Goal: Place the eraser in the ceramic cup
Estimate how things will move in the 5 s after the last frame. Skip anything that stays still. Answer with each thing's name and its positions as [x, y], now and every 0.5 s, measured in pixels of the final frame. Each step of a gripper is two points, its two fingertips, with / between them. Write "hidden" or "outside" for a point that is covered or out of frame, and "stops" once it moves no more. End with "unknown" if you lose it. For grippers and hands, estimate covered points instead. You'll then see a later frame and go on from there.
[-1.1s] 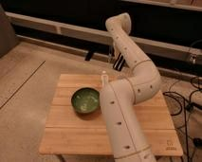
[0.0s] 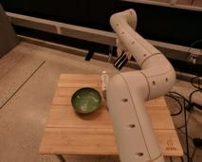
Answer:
black and white striped eraser: [122, 61] [122, 62] [122, 63] [125, 66] [126, 69] [128, 72] [128, 73] [125, 73] stops
robot's right gripper: [127, 59]/[128, 60] [130, 62]/[131, 62] [128, 62]/[129, 62] [129, 64]/[131, 65] [130, 69]/[131, 69] [132, 73]/[133, 73] [133, 72]/[134, 72] [130, 71]/[131, 71] [131, 73]/[132, 73] [129, 74]/[131, 74] [126, 73]/[134, 75]

